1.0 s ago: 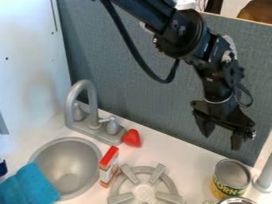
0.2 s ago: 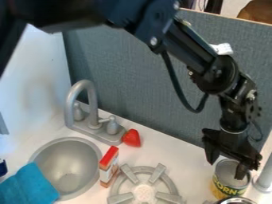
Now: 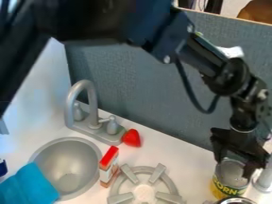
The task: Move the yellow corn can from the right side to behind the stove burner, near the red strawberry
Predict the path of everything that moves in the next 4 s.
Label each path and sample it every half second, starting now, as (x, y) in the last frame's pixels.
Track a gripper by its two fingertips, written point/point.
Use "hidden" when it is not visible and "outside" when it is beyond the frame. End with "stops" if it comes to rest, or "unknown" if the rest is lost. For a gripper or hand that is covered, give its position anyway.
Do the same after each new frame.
yellow corn can: (230, 180) (230, 180) (230, 181) (223, 182) (212, 180) (195, 169) (174, 156) (159, 149) (152, 147)
black robot gripper: (219, 163)/(246, 178) (223, 172)/(250, 188) (223, 174)/(250, 191) (214, 175)/(242, 191) (203, 172)/(231, 187) (185, 163)/(212, 175) (164, 151)/(190, 159) (150, 145)/(175, 151) (143, 143)/(168, 149)

